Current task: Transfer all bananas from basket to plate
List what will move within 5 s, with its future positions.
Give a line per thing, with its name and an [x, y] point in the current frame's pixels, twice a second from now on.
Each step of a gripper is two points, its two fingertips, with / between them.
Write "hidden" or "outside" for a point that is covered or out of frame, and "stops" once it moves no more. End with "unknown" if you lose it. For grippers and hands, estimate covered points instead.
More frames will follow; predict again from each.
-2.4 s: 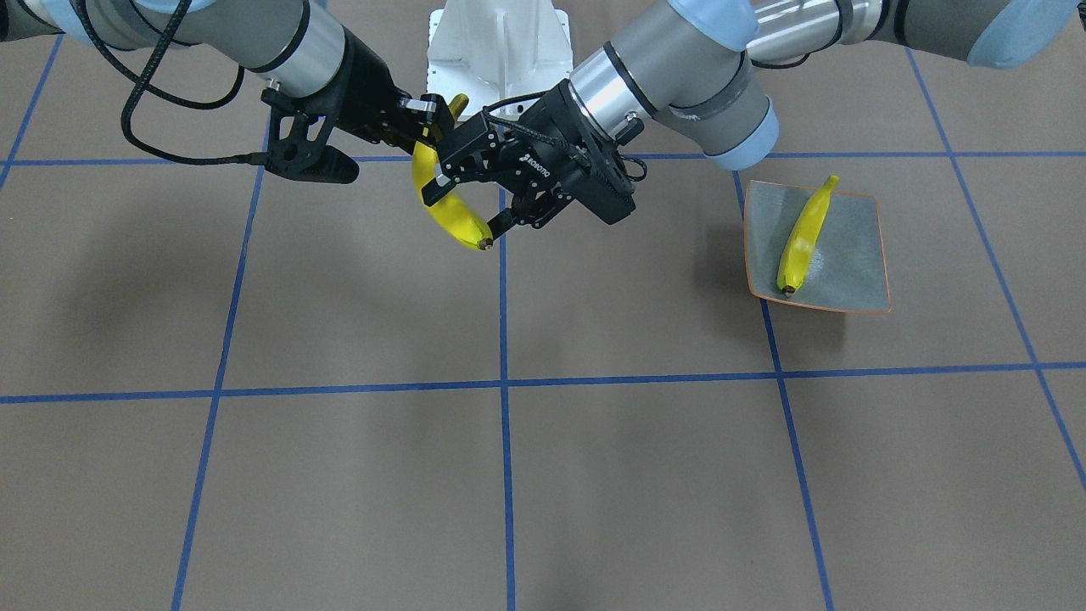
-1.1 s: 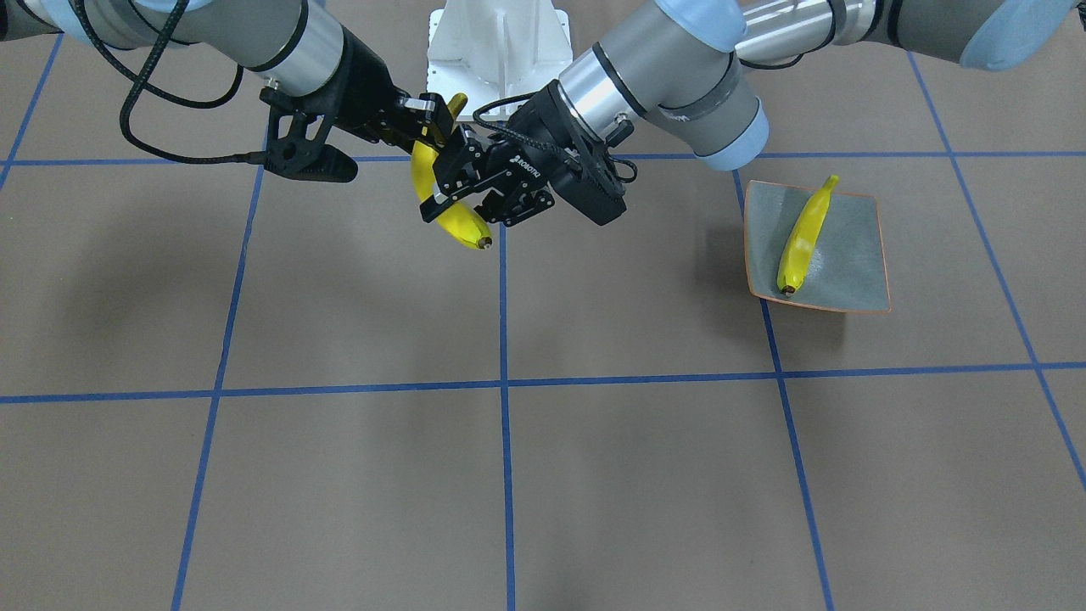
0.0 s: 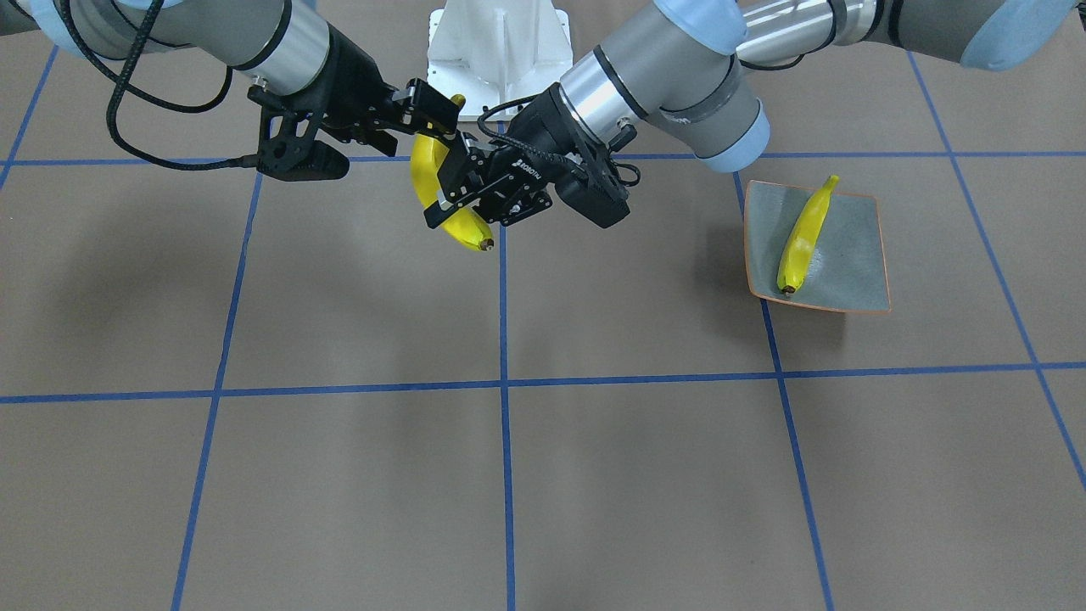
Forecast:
curved yellow banana: [436, 185] [501, 184] [566, 184] [631, 183] [676, 185] [715, 194] [753, 206] [783, 217] [786, 224] [789, 232] [791, 236]
robot's left gripper: [453, 234]/[430, 223] [483, 260]/[461, 253] [577, 273]/[556, 268] [643, 239]/[618, 233] [706, 232]/[681, 225] [761, 236]/[736, 229] [780, 241]/[756, 234] [786, 248]/[762, 241] [794, 254]/[762, 243] [812, 255]/[753, 234] [810, 257]/[746, 236]
robot's right gripper: [459, 144]/[397, 149] [415, 137]/[354, 145] [319, 175]/[260, 184] [255, 218]/[194, 228] [244, 242]/[183, 248] [245, 245]/[184, 251] [245, 248]/[184, 253] [244, 252]/[184, 256] [244, 253]/[183, 257] [232, 256]/[171, 260] [98, 283]/[30, 293]

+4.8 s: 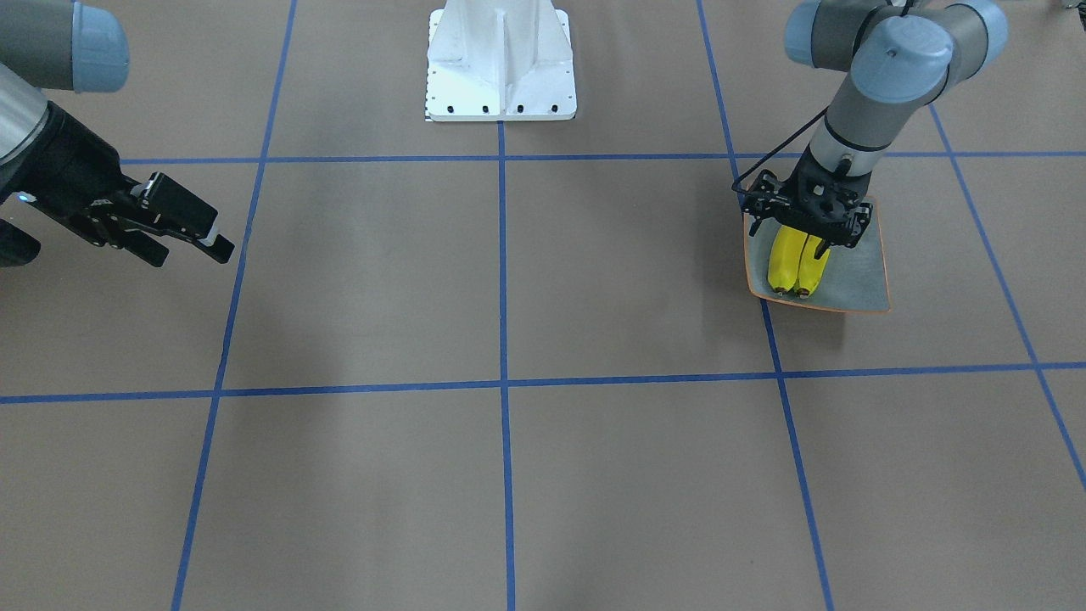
robot's left gripper: [819, 257]/[758, 235] [798, 257]/[732, 237] [790, 258]/[724, 238] [782, 257]/[716, 238] [774, 254]/[709, 236] [763, 251]/[699, 232] [761, 255]/[697, 236] [759, 257]/[696, 238] stops
robot's right gripper: [172, 269]/[109, 276] outside outside outside outside outside outside outside outside outside outside

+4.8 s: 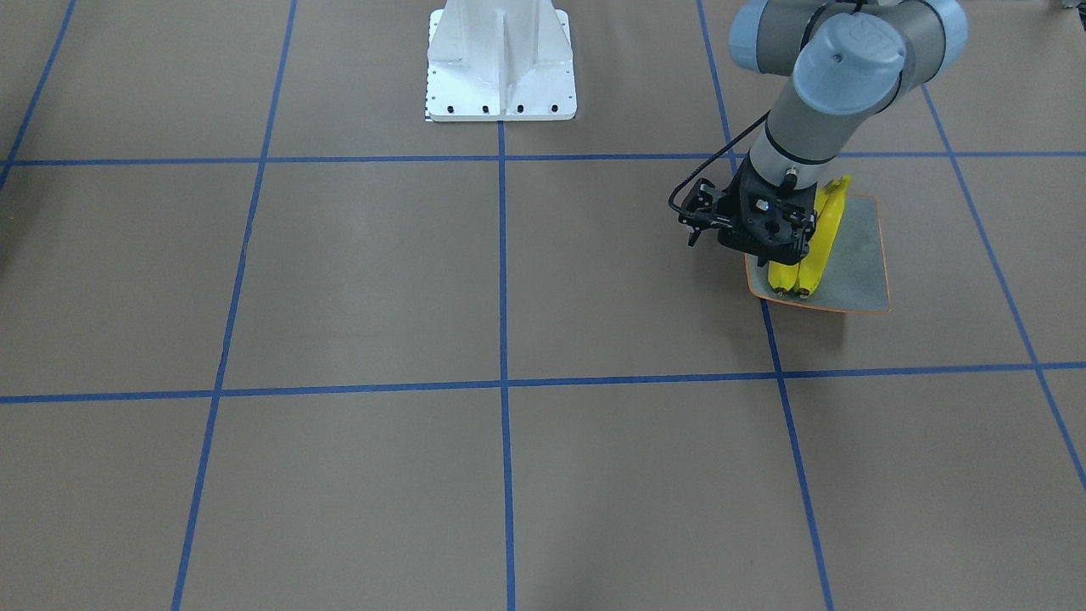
robot's left gripper: [757, 262]/[694, 242] [757, 266]/[694, 247] [757, 267]/[694, 247] [756, 271]/[694, 252] [755, 274]/[693, 254] [755, 274]/[693, 254] [755, 274]/[693, 254] [755, 274]/[693, 254] [754, 275]/[692, 255] [752, 284]/[691, 264] [751, 287]/[690, 267]

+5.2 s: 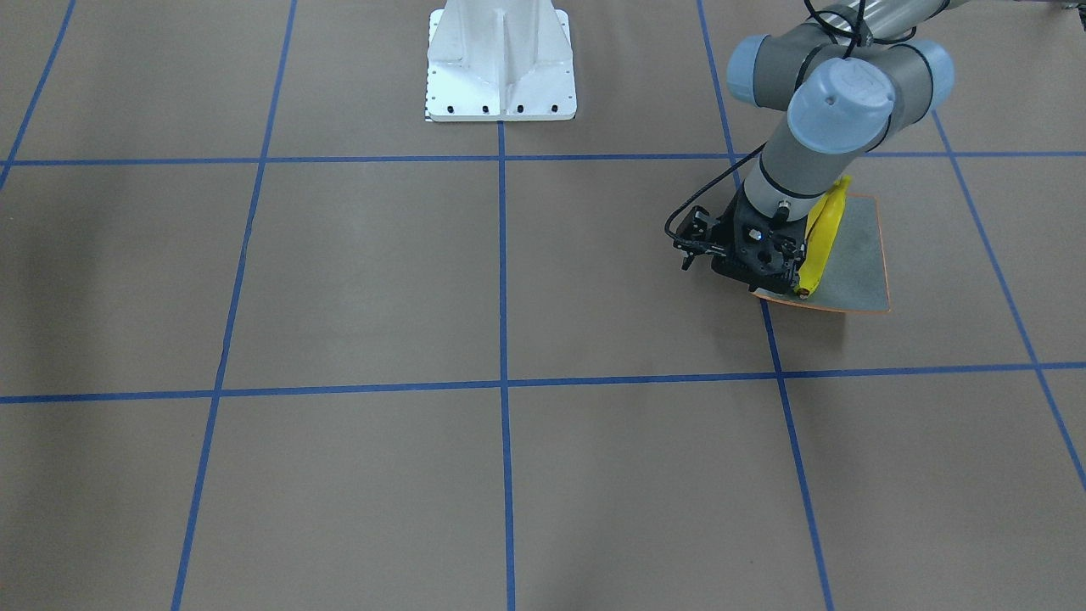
long straight yellow banana: hidden hidden hidden [169, 366] [257, 351] [345, 335] [357, 343] [363, 352] [382, 346] [395, 338] [397, 336]
robot's left gripper: [748, 287]/[688, 266] [729, 284]/[667, 274] [689, 276]/[630, 285] [649, 277]/[599, 291] [612, 308]/[575, 328] [585, 313]/[558, 337] [563, 311]/[540, 335] [557, 317]/[534, 342] [554, 325]/[529, 353] [521, 311]/[492, 340] [483, 309]/[457, 344]
robot's right gripper: outside outside [24, 390]/[6, 375] [181, 385]/[169, 368] [259, 356]/[250, 340] [322, 336]/[313, 321] [334, 336]/[324, 320] [331, 351]/[320, 336] [352, 336]/[334, 326] [365, 326]/[344, 318] [366, 325]/[345, 317]

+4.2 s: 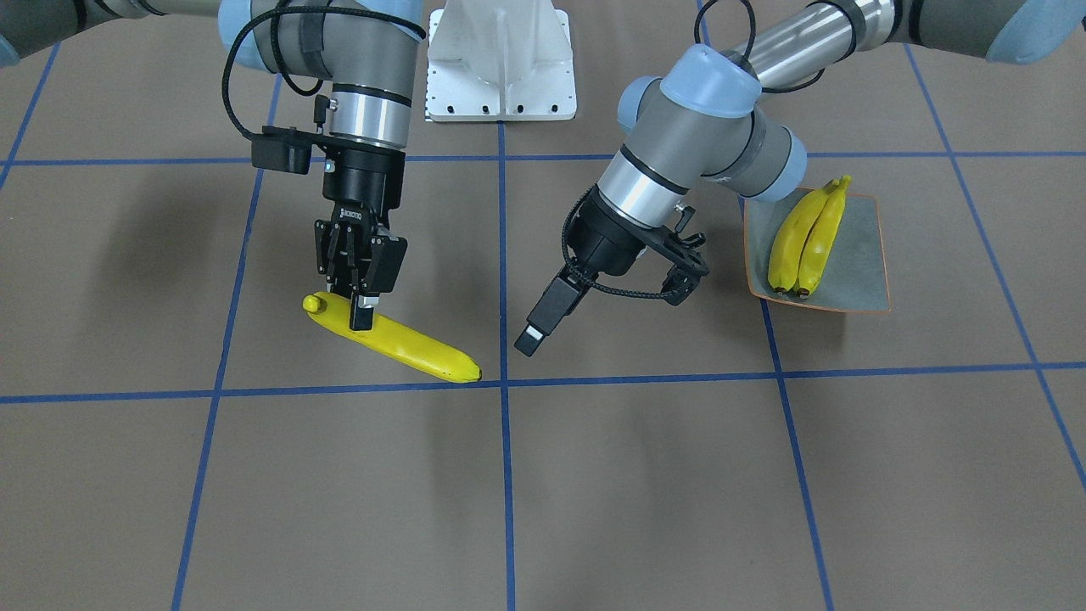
long straight yellow banana: [394, 339] [396, 337] [398, 335] [398, 334] [397, 334] [396, 334] [395, 334] [394, 333] [398, 336] [419, 361] [452, 385]
robot's left gripper: [543, 321]/[517, 349] [505, 305]/[477, 336] [467, 313]/[443, 352] [453, 330]/[433, 373] [441, 338]/[423, 383] [441, 338]/[422, 383] [430, 351]/[420, 373] [428, 349]/[419, 371] [432, 351]/[422, 373] [452, 372]/[444, 396] [493, 414]/[489, 440]
robot's right gripper: [362, 329]/[342, 320] [365, 325]/[345, 317] [366, 325]/[345, 317] [365, 324]/[344, 316] [364, 325]/[343, 317] [363, 326]/[342, 318] [361, 327]/[340, 318] [376, 320]/[338, 307] [378, 316]/[335, 302] [364, 303]/[321, 291] [337, 268]/[293, 260]

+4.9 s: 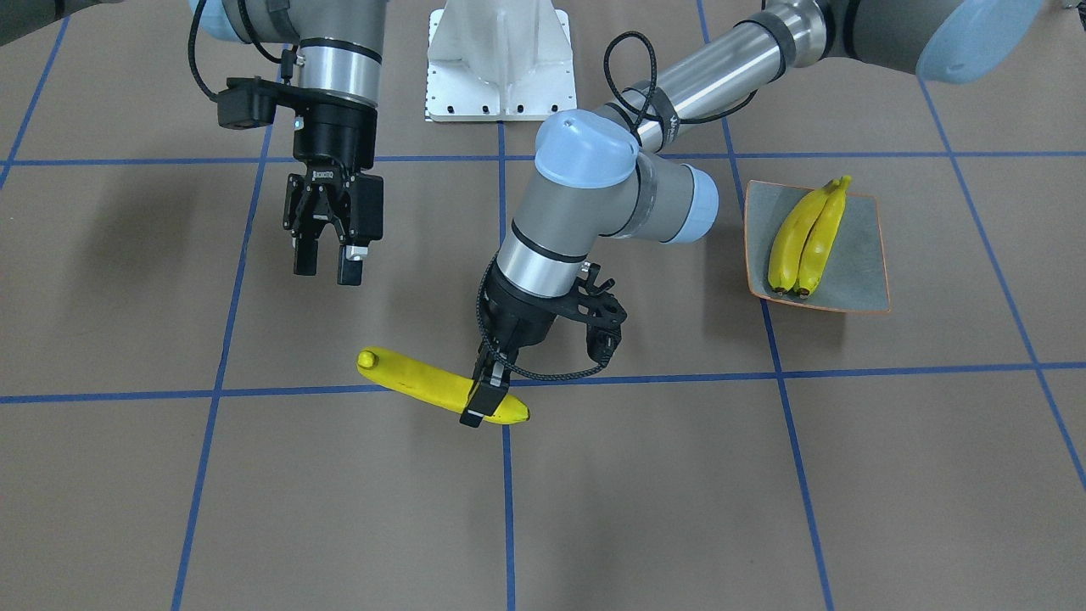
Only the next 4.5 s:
long straight yellow banana: [441, 387] [524, 374] [607, 360] [692, 343] [786, 309] [863, 279] [873, 267] [875, 259] [870, 253] [837, 256]
robot's left gripper: [487, 409]/[482, 435] [535, 436]/[526, 462] [600, 429]/[581, 448] [712, 382]/[688, 387] [815, 351]/[789, 344] [870, 331]/[844, 318] [875, 318]/[851, 301] [874, 311]/[851, 294] [869, 302]/[846, 287] [858, 299]/[816, 271]
robot's right gripper: [339, 274]/[296, 266] [304, 271]/[255, 259] [205, 307]/[144, 289] [119, 331]/[44, 320] [96, 325]/[18, 321] [81, 322]/[2, 320] [77, 326]/outside [77, 326]/outside [74, 331]/outside [69, 332]/outside

